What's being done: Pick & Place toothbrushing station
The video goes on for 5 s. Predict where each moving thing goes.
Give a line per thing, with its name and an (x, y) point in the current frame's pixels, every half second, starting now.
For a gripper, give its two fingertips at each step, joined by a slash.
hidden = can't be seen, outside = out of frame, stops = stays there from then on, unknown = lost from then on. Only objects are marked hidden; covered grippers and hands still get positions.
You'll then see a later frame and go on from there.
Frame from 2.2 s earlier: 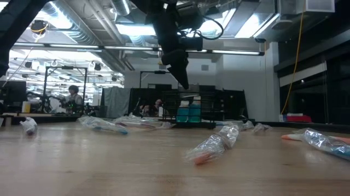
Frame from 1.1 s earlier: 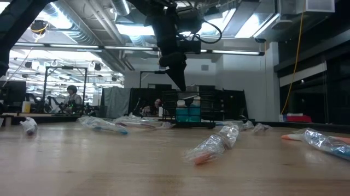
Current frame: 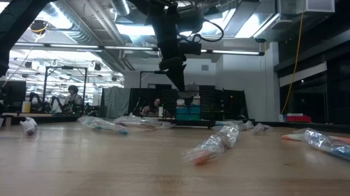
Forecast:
small plastic-wrapped floss pack: (188, 92) (188, 99) (188, 101) (188, 104) stops
wrapped blue toothbrush: (103, 126) (103, 126) (103, 126) (103, 126) (103, 126) (103, 126) (103, 126) (101, 125) (117, 96) (147, 53) (162, 57)
robot's left gripper: (182, 89)/(182, 91) (184, 82)/(184, 83) (184, 81)/(184, 82) (167, 79)/(168, 78) (116, 97)/(122, 96) (81, 87)/(91, 87) (77, 109)/(87, 109) (82, 123)/(90, 122) (112, 109)/(113, 109) (142, 34)/(142, 34) (162, 39)/(162, 39)

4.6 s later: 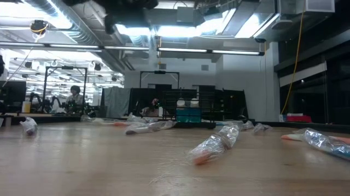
wrapped blue toothbrush: (153, 46) (165, 59) (172, 81) (172, 96) (170, 94) stops
robot's left gripper: (150, 25)/(150, 25) (163, 42)/(163, 42) (171, 59)/(171, 59) (172, 72)/(175, 70) (167, 63)/(176, 57) (165, 67)/(175, 61) (142, 72)/(152, 67) (145, 100)/(153, 97) (149, 113)/(157, 112) (153, 120)/(162, 118) (154, 119)/(161, 118)

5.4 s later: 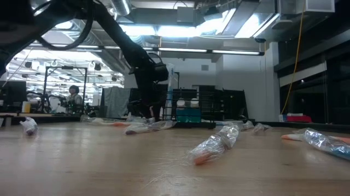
wrapped blue toothbrush: (141, 119) (143, 92) (148, 60) (151, 44) (156, 59) (168, 66) (172, 69) (177, 69) (175, 72) (173, 80) (173, 87)
robot's left gripper: (153, 123)/(158, 122) (159, 104)/(159, 104) (167, 33)/(167, 32) (150, 17)/(150, 17) (166, 28)/(166, 28) (174, 42)/(174, 42) (179, 34)/(179, 34) (180, 38)/(180, 38) (178, 40)/(178, 40) (178, 50)/(178, 50) (177, 59)/(177, 59)

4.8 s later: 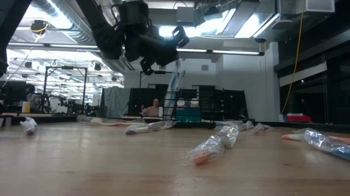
wrapped blue toothbrush: (173, 85) (172, 91) (171, 94) stops
robot's left gripper: (179, 56)/(179, 56) (175, 64)/(177, 63) (170, 55)/(178, 48) (158, 6)/outside outside outside outside outside outside outside outside
robot's right gripper: outside outside outside outside outside (252, 60)/(253, 64) (239, 101)/(239, 102) (221, 102)/(222, 101) (229, 110)/(229, 108) (228, 110)/(228, 108) (228, 119)/(229, 117)

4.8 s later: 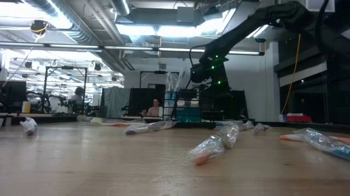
wrapped blue toothbrush: (223, 123) (223, 123) (223, 123) (223, 123) (222, 123) (221, 123) (222, 123) (224, 120) (222, 93) (211, 32) (193, 8)
robot's right gripper: (229, 115)/(229, 113) (226, 122)/(227, 121) (224, 123)/(225, 121) (222, 123)/(222, 123) (211, 109)/(211, 108) (218, 118)/(219, 116) (221, 125)/(222, 124) (223, 126)/(223, 125) (220, 96)/(220, 96) (209, 29)/(209, 29) (188, 2)/(189, 2)

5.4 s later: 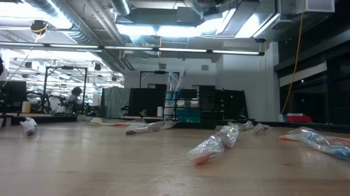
wrapped blue toothbrush: (192, 4) (186, 4) (185, 4) hidden (159, 29) (163, 44) (168, 52) (172, 60) (176, 65) stops
robot's left gripper: outside outside outside outside outside (178, 18)/(179, 17) (178, 22)/(178, 22) (177, 28)/(177, 28) (183, 39)/(183, 39) (184, 35)/(184, 35) (184, 36)/(184, 36)

